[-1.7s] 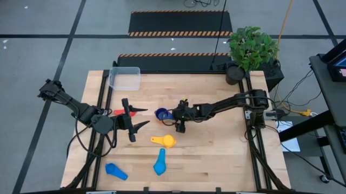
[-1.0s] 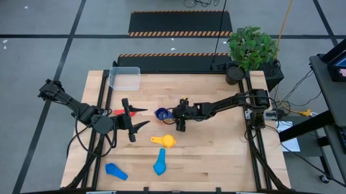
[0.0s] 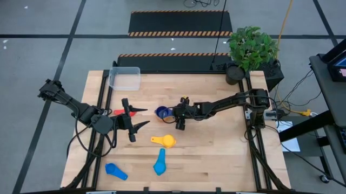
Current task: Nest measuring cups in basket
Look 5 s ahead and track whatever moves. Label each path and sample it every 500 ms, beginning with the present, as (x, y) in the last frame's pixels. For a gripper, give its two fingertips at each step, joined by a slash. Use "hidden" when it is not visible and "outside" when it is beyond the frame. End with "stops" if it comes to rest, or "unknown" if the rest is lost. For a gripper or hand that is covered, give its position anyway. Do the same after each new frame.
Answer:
robot's left gripper: (148, 110)/(150, 121) (148, 110)/(150, 121) (148, 110)/(150, 121) (148, 110)/(150, 121) (147, 109)/(150, 120) (147, 112)/(150, 123) (150, 120)/(154, 127) (153, 128)/(159, 132) (151, 136)/(158, 139) (148, 134)/(155, 137) (151, 136)/(158, 138)
robot's right gripper: (173, 117)/(174, 110) (172, 117)/(174, 110) (174, 116)/(175, 109) (180, 116)/(182, 108) (186, 115)/(187, 107) (187, 115)/(188, 107) (191, 125)/(191, 117) (197, 131)/(196, 123) (200, 136)/(198, 128) stops

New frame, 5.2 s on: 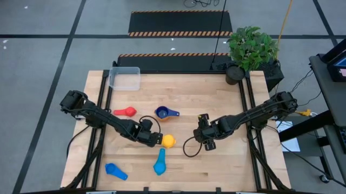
yellow measuring cup: (165, 141) (165, 141) (165, 141) (165, 141) (168, 141) (172, 140) (174, 137) (179, 129) (182, 125) (186, 128) (192, 131)
robot's left gripper: (151, 136)/(158, 138) (151, 136)/(158, 137) (151, 139)/(158, 139) (152, 137)/(156, 138) (158, 136)/(158, 136) (162, 133)/(163, 134) (165, 131)/(165, 131) (168, 125)/(168, 125) (169, 122)/(169, 122) (176, 124)/(176, 125) (186, 128)/(186, 128)
robot's right gripper: (200, 136)/(198, 128) (200, 136)/(198, 128) (200, 136)/(198, 128) (200, 136)/(198, 128) (200, 136)/(198, 128) (202, 138)/(200, 130) (203, 138)/(201, 129) (206, 128)/(207, 120) (202, 129)/(203, 120) (195, 134)/(196, 124) (191, 134)/(193, 125)

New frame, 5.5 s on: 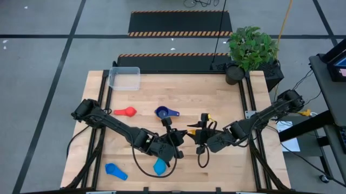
yellow measuring cup: (198, 135) (199, 137) (202, 138) (211, 148) (223, 163) (241, 166) (250, 148) (248, 153) (245, 156) (238, 156) (237, 155)
robot's left gripper: (187, 130)/(187, 130) (188, 131)/(188, 133) (185, 131)/(187, 139) (179, 136)/(181, 145) (187, 137)/(189, 146) (195, 143)/(196, 153) (206, 144)/(207, 153) (212, 147)/(213, 157) (220, 154)/(221, 164) (221, 151)/(222, 160) (222, 150)/(223, 158)
robot's right gripper: (187, 132)/(188, 125) (187, 131)/(187, 131) (195, 132)/(195, 132) (207, 144)/(207, 144) (223, 163)/(223, 163) (247, 166)/(247, 166) (259, 143)/(259, 143) (261, 149)/(261, 149) (256, 153)/(256, 153) (246, 152)/(246, 152) (243, 150)/(243, 150)

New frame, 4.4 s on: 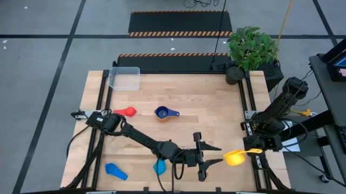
yellow measuring cup: (239, 156) (236, 155) (240, 155) (241, 156) (238, 156) (236, 154) (230, 151) (216, 145) (201, 138) (195, 137) (192, 137)
robot's left gripper: (221, 151)/(222, 161) (222, 149)/(223, 159) (222, 151)/(223, 157) (222, 149)/(223, 157) (223, 148)/(224, 156) (223, 147)/(224, 154) (223, 151)/(223, 151) (217, 148)/(217, 148) (190, 141)/(190, 141) (172, 148)/(172, 149) (175, 139)/(175, 139)
robot's right gripper: (248, 152)/(248, 152) (243, 150)/(243, 150) (245, 149)/(245, 149) (250, 152)/(250, 152) (248, 152)/(248, 152) (244, 150)/(244, 150) (244, 150)/(244, 150) (239, 145)/(237, 140) (225, 132)/(228, 120) (219, 138)/(223, 127) (217, 143)/(221, 132)

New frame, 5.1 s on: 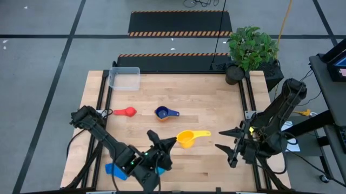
yellow measuring cup: (191, 137) (192, 140) (194, 143) (195, 144) (195, 144) (195, 144) (194, 143) (191, 137) (183, 124) (176, 113) (169, 110)
robot's left gripper: (176, 138)/(176, 138) (177, 139)/(177, 140) (180, 142)/(180, 142) (180, 143)/(180, 143) (180, 143)/(180, 143) (180, 143)/(180, 143) (180, 141)/(180, 143) (166, 129)/(168, 134) (149, 114)/(152, 119) (138, 107)/(142, 112) (149, 105)/(149, 108)
robot's right gripper: (216, 144)/(220, 133) (214, 146)/(218, 135) (209, 146)/(212, 137) (209, 143)/(210, 138) (209, 145)/(210, 141) (209, 145)/(210, 142) (210, 143)/(210, 143) (208, 134)/(208, 134) (196, 124)/(196, 124) (189, 110)/(189, 110) (176, 103)/(176, 103)

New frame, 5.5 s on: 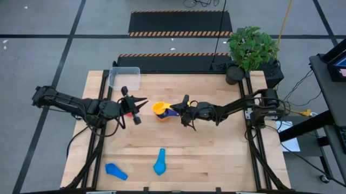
robot's left gripper: (147, 98)/(148, 101) (147, 97)/(148, 99) (147, 97)/(148, 99) (147, 97)/(148, 99) (147, 97)/(148, 99) (147, 97)/(148, 99) (147, 100)/(149, 102) (147, 100)/(148, 102) (147, 102)/(148, 104) (156, 111)/(157, 113) (169, 130)/(169, 133)
robot's right gripper: (170, 107)/(170, 107) (170, 107)/(170, 107) (171, 107)/(171, 107) (171, 108)/(171, 106) (172, 110)/(171, 106) (174, 111)/(174, 107) (174, 115)/(174, 111) (175, 112)/(176, 107) (181, 111)/(182, 106) (186, 121)/(186, 116) (191, 136)/(190, 130)

